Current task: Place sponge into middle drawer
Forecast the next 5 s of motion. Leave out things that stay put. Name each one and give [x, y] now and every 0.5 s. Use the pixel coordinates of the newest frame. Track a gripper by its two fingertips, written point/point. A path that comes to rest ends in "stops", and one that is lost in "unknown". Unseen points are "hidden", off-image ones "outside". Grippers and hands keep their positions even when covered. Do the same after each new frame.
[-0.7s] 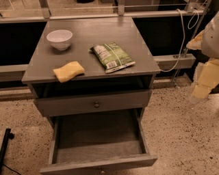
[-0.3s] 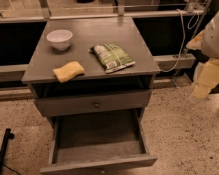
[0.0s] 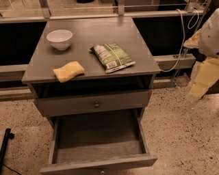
yellow sponge: [69, 71] [69, 71] [69, 71] [69, 71] [69, 71] [69, 71] [69, 71] [70, 74] [71, 77] [83, 82] [96, 99]
robot gripper: [190, 99]/[185, 45] [146, 92]/[134, 45] [127, 88]/[113, 45] [121, 87]/[106, 46] [108, 81]/[92, 46] [93, 75]/[76, 46] [82, 74]/[65, 48] [80, 78]/[68, 58] [78, 82]/[72, 69] [90, 89]/[84, 75] [102, 106]/[97, 93]

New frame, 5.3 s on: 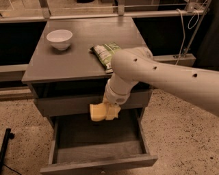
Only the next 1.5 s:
yellow sponge: [103, 112] [111, 123] [114, 128] [115, 130]
robot gripper: [108, 119]/[104, 106] [114, 130]/[111, 118] [116, 136]/[114, 124] [117, 139]/[114, 127]

